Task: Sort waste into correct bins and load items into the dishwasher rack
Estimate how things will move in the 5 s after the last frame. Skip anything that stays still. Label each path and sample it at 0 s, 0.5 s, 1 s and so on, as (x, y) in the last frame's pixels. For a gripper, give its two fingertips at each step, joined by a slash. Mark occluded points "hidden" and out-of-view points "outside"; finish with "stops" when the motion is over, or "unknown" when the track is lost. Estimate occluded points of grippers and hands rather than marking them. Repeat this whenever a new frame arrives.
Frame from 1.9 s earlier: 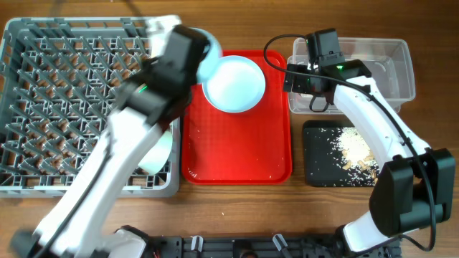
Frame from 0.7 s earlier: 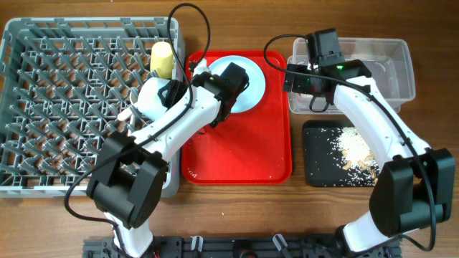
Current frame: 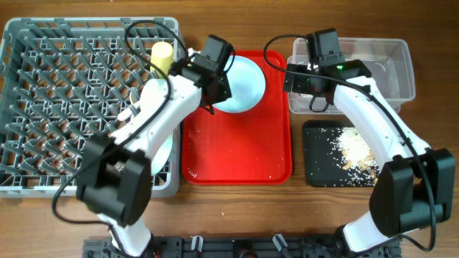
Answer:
light blue plate: (234, 84) (245, 97) (179, 25) (105, 49) (104, 44) (109, 52) (119, 60) (129, 61) (138, 62) stops
robot's left gripper: (209, 93)/(217, 91) (214, 104)/(214, 104) (139, 47)/(140, 47) (46, 45)/(46, 45) (86, 6)/(86, 6) (106, 30)/(106, 30) (149, 38)/(172, 51) (82, 64)/(84, 62) (138, 57)/(142, 54) (94, 36)/(126, 23) (94, 37)/(126, 23)
robot's right gripper: (289, 80)/(324, 84) (289, 80)/(324, 84) (289, 80)/(324, 84) (289, 80)/(323, 84) (289, 80)/(323, 84) (289, 80)/(323, 84) (289, 80)/(323, 84) (289, 80)/(323, 84) (289, 80)/(323, 84) (289, 80)/(323, 84) (313, 53)/(355, 60)

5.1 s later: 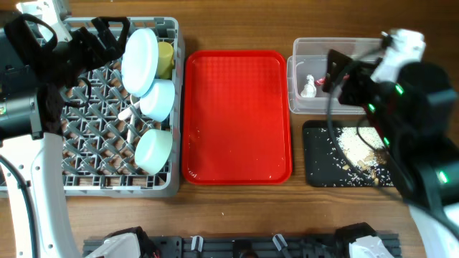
robot's left gripper: (94, 37)/(126, 23) (94, 37)/(126, 23) (94, 37)/(126, 23) (94, 37)/(126, 23) (94, 37)/(126, 23) (126, 70)/(165, 76) (134, 116)/(171, 131) (113, 140)/(147, 133) (101, 142)/(140, 133) stops
robot's right gripper: (331, 54)/(376, 61) (423, 179)/outside (348, 122)/(385, 123) (319, 134)/(358, 128) stops

